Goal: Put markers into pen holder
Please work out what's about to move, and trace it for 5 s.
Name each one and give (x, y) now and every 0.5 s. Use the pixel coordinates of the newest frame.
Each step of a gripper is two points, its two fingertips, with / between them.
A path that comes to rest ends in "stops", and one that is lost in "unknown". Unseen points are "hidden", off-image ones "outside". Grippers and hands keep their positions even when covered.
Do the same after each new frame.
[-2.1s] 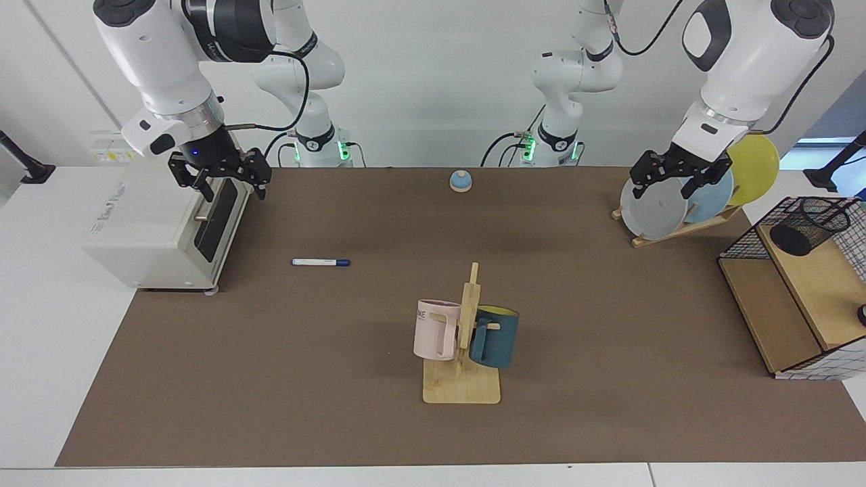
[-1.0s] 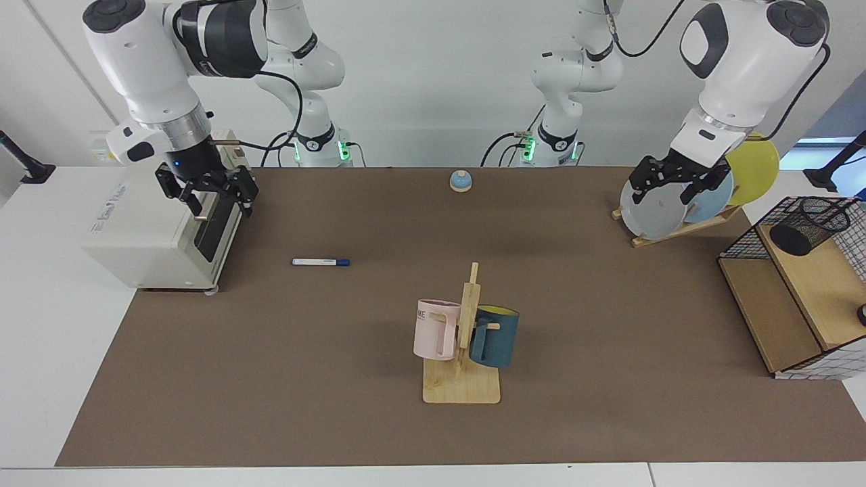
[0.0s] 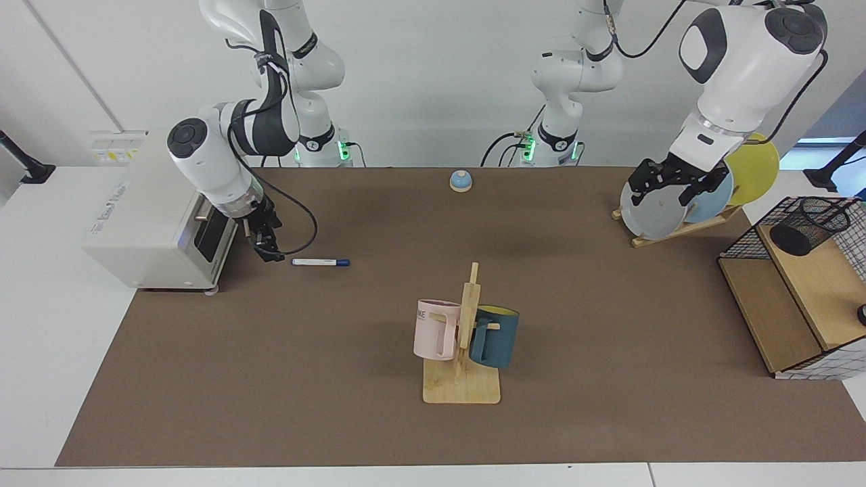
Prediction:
white marker with blue cap: (321, 262) (321, 262) (321, 262) (321, 263) (326, 260) (360, 237) (428, 197) (486, 176) (510, 176) stops
robot's left gripper: (636, 203)/(681, 203) (636, 204)/(681, 204) (636, 204)/(681, 204) (636, 205)/(680, 205) (636, 205)/(681, 206) (633, 202)/(679, 204) (621, 190)/(669, 204) (585, 174)/(626, 197) (561, 151)/(597, 176) (560, 161)/(577, 189) (546, 157)/(553, 189)
robot's right gripper: (279, 229)/(281, 259) (292, 239)/(290, 270) (307, 252)/(307, 282) (305, 255)/(305, 281) (306, 266)/(306, 271) (342, 243)/(343, 249) (413, 205)/(415, 211) (471, 186)/(472, 192) (487, 186)/(486, 192) stops

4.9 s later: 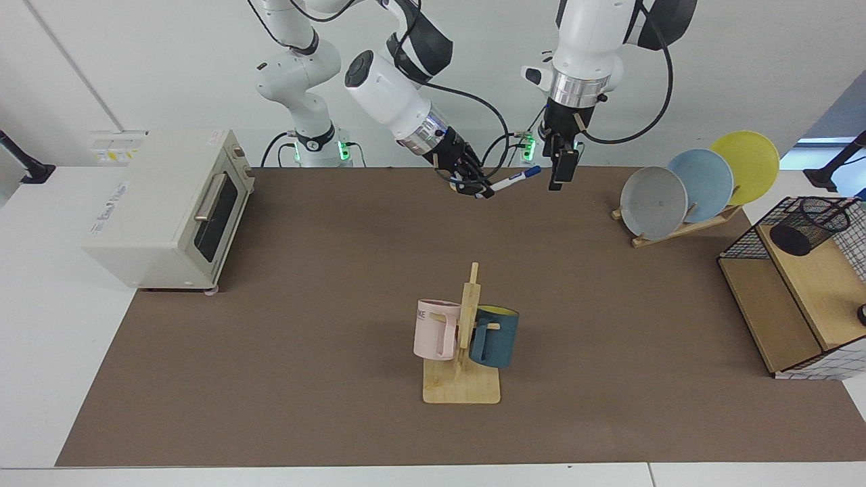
white marker with blue cap: (513, 180) (510, 181) (509, 179) (509, 179) (510, 180) (537, 189) (626, 199) (741, 191) (840, 190) (862, 198) (845, 203)
robot's left gripper: (547, 158)/(553, 189) (526, 147)/(533, 176) (528, 166)/(530, 174) (528, 168)/(530, 174) (531, 169)/(533, 174) (551, 172)/(553, 178) (649, 183)/(654, 188) (776, 165)/(782, 171) outside outside outside
robot's right gripper: (491, 190)/(491, 195) (493, 189)/(492, 194) (490, 188)/(490, 193) (489, 188)/(490, 193) (490, 187)/(490, 193) (483, 174)/(482, 203) (415, 193)/(434, 216) (328, 208)/(365, 215) (260, 220)/(303, 220) (241, 187)/(288, 187) (226, 179)/(273, 181)

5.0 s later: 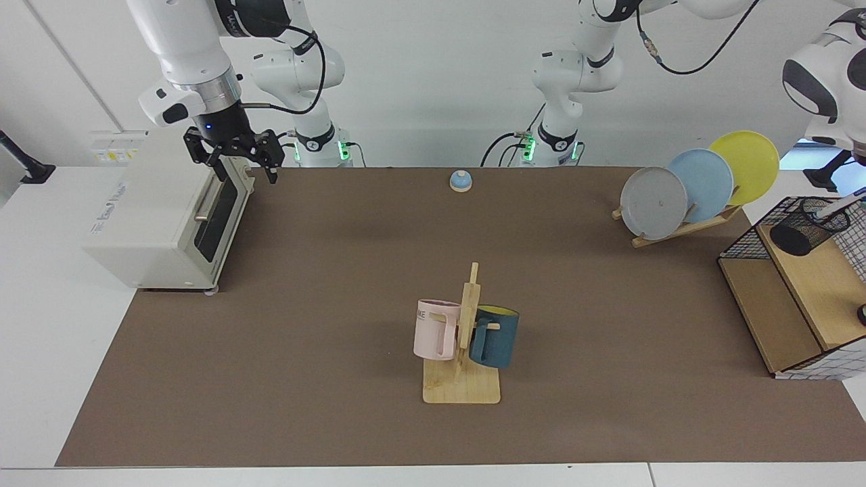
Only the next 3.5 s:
white marker with blue cap: (846, 202) (830, 221) stops
robot's left gripper: outside (843, 166)/outside (731, 199)/(769, 230) (646, 222)/(691, 245) (627, 226)/(676, 241) (654, 199)/(704, 206) (642, 194)/(689, 201) (643, 194)/(690, 202)
robot's right gripper: (226, 179)/(273, 181) (223, 180)/(270, 181) (213, 182)/(262, 182) (208, 181)/(257, 181) (219, 176)/(265, 174) (210, 173)/(255, 173) stops

